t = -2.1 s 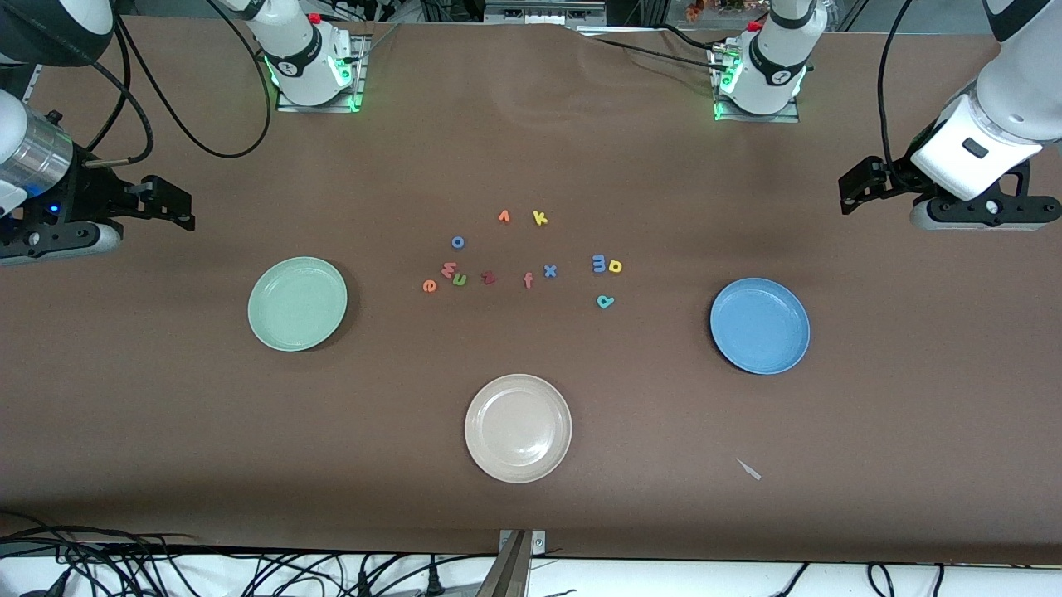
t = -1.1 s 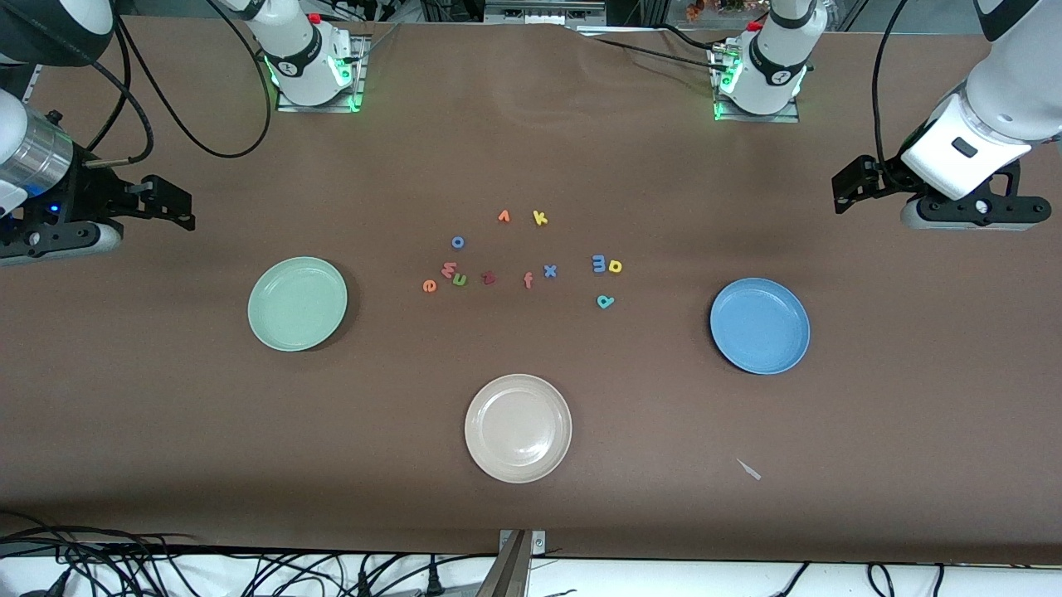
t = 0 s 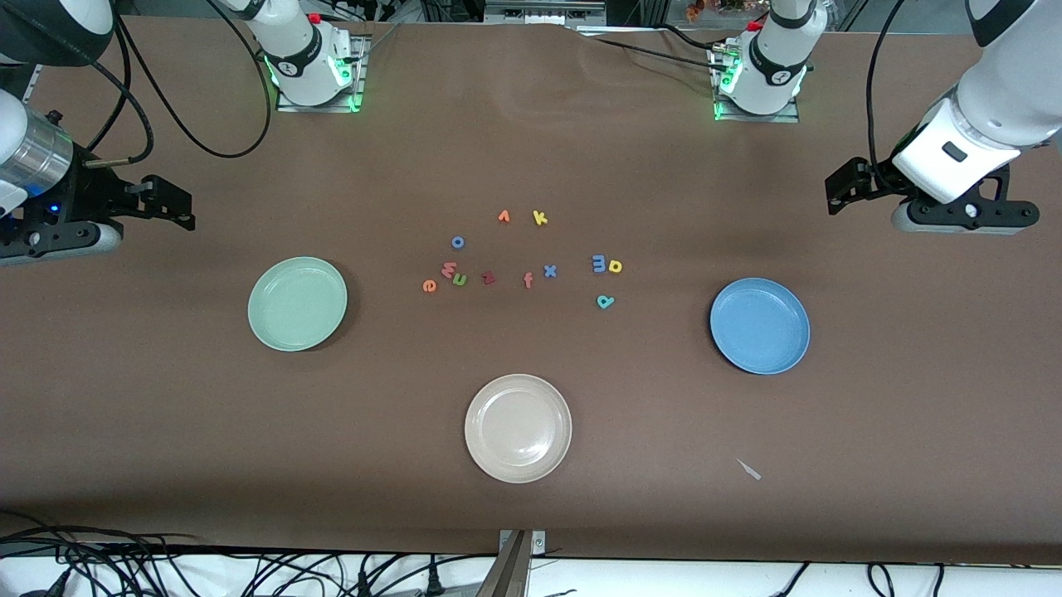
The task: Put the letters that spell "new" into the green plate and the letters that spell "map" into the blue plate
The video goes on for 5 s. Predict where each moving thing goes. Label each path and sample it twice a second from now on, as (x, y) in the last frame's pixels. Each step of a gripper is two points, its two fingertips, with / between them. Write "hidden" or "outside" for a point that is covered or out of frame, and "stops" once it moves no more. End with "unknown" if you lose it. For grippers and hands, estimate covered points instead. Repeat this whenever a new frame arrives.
robot's left gripper: (832, 207)/(899, 209) (792, 224)/(852, 228) (703, 246)/(755, 257) (627, 271)/(670, 286) (601, 286)/(638, 309) (586, 282)/(612, 303) (598, 295)/(607, 304) (671, 307)/(682, 317) (743, 311)/(755, 324) (717, 296)/(747, 330) (648, 275)/(690, 292)
robot's right gripper: (126, 233)/(191, 225) (135, 233)/(200, 223) (147, 232)/(212, 221) (147, 232)/(212, 221) (146, 232)/(211, 221) (144, 232)/(209, 221) (144, 232)/(208, 221) (169, 251)/(229, 241) (202, 268)/(256, 254) (309, 288)/(360, 283) (370, 280)/(413, 278)

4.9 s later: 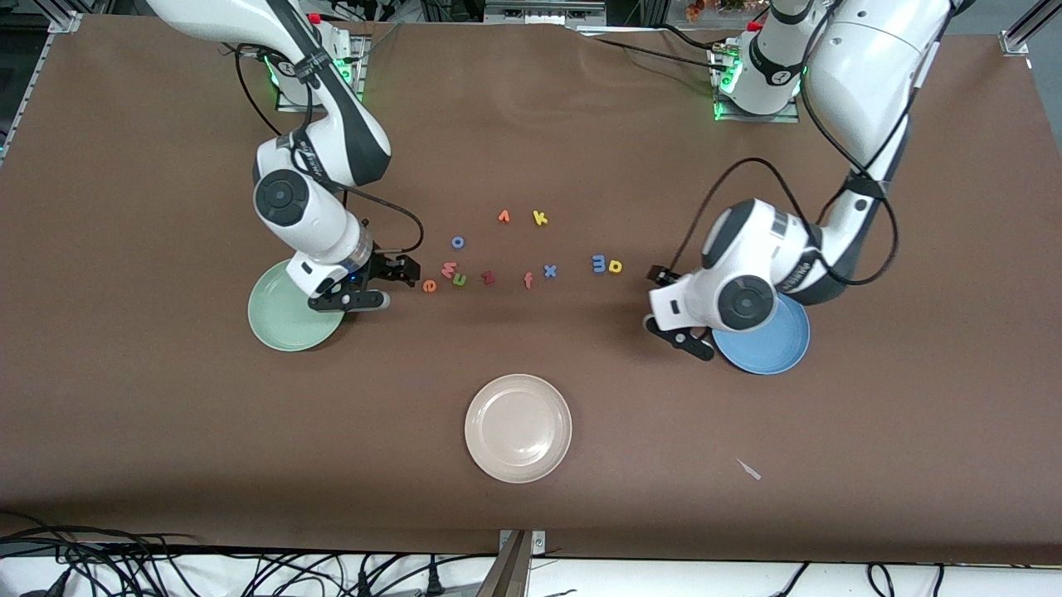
orange letter e: (428, 285) (428, 285) (428, 285) hidden hidden hidden hidden hidden (297, 308) stops
robot's left gripper: (660, 278)/(700, 299) (591, 260)/(635, 256) (577, 256)/(617, 242) (582, 254)/(608, 245) (585, 257)/(604, 252) (587, 258)/(603, 255) (588, 259)/(600, 256) (603, 261)/(615, 258) (705, 289)/(718, 289) (771, 305)/(785, 307) (721, 296)/(763, 300)
robot's right gripper: (366, 284)/(410, 282) (393, 274)/(434, 274) (404, 279)/(443, 277) (406, 286)/(443, 282) (414, 290)/(438, 287) (418, 292)/(431, 291) (359, 301)/(372, 298) (286, 297)/(304, 292) (313, 287)/(348, 284) (392, 269)/(424, 274) (428, 265)/(457, 272)

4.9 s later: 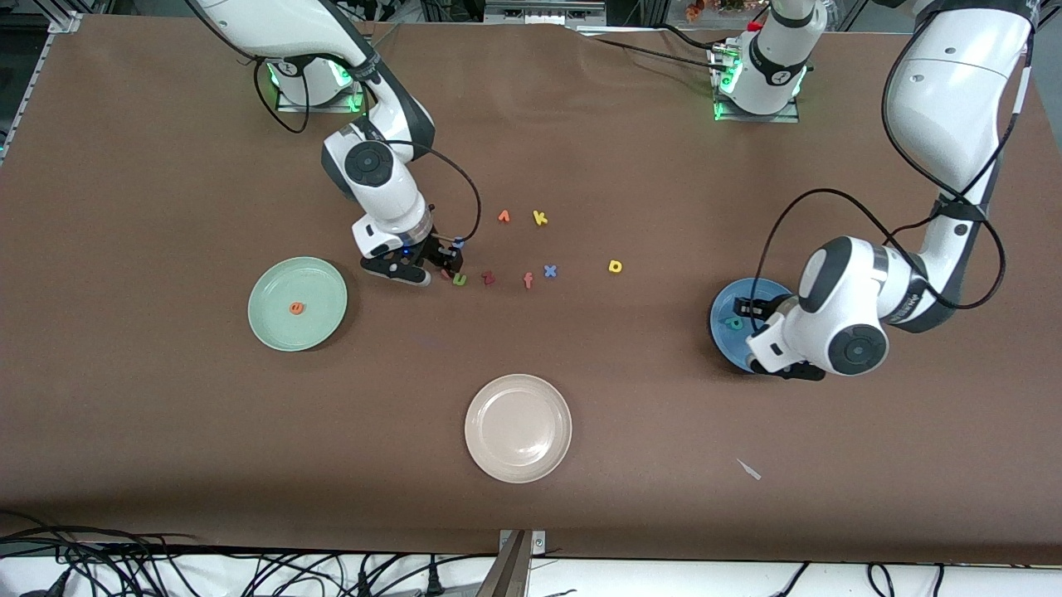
robot's left gripper: (742, 301)/(777, 305) (662, 278)/(707, 276) (603, 259)/(644, 267) (595, 260)/(630, 272) (602, 259)/(632, 271) (612, 264)/(623, 269) (652, 275)/(665, 279) (748, 302)/(761, 309) (750, 298)/(788, 324) (776, 315)/(824, 343) (828, 323)/(891, 350)
robot's right gripper: (422, 266)/(452, 273) (432, 264)/(461, 271) (435, 261)/(462, 268) (435, 260)/(459, 265) (438, 263)/(455, 265) (438, 267)/(446, 268) (425, 273)/(447, 276) (420, 283)/(442, 287) (432, 277)/(453, 280) (433, 277)/(455, 280) (448, 261)/(470, 265)

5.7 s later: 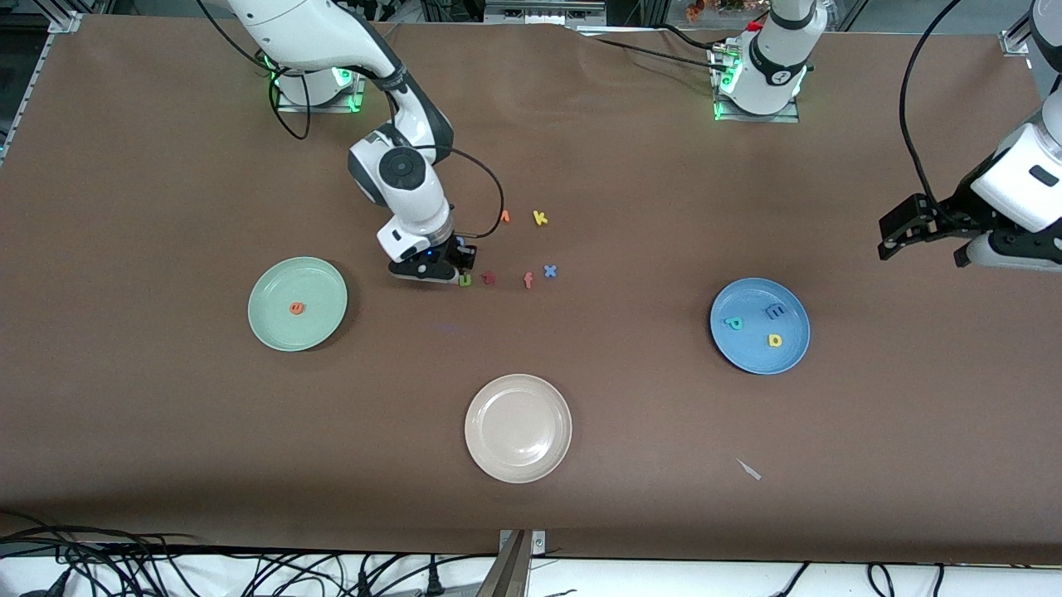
robot's left gripper: (882, 254)/(952, 261) (875, 247)/(942, 252) (876, 248)/(943, 253) (877, 249)/(945, 253) (878, 249)/(945, 253) (883, 250)/(950, 254) (884, 252)/(951, 256) (884, 252)/(951, 256) (883, 252)/(950, 256) (880, 252)/(947, 257) (867, 234)/(934, 240)
robot's right gripper: (439, 270)/(461, 272) (424, 284)/(445, 286) (427, 285)/(444, 286) (432, 284)/(444, 286) (390, 283)/(404, 283) (291, 290)/(307, 287) (357, 278)/(387, 280) (450, 273)/(477, 279) (450, 282)/(477, 288) (454, 281)/(480, 286) (461, 283)/(476, 286)

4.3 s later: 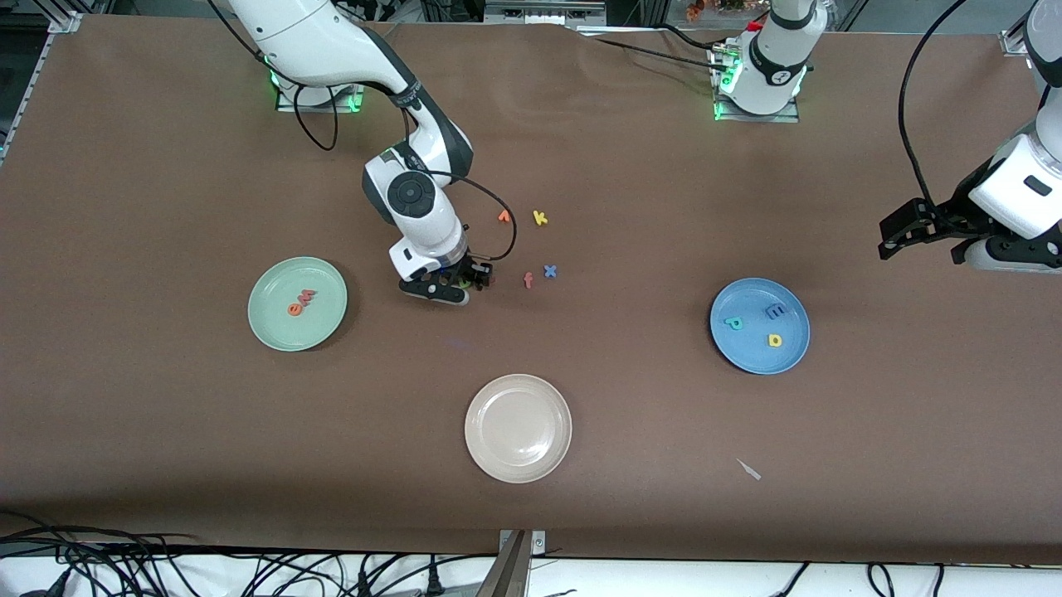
green letter n: hidden hidden (465, 284) hidden hidden (299, 274) stops
robot's left gripper: (883, 253)/(950, 256) (872, 251)/(939, 256) (873, 221)/(941, 226) stops
robot's right gripper: (453, 281)/(480, 286) (456, 282)/(479, 287) (461, 283)/(475, 285) (398, 285)/(414, 286) (289, 273)/(306, 272) (259, 264)/(303, 260) (192, 245)/(253, 240) (185, 256)/(247, 252) (153, 253)/(217, 249) stops

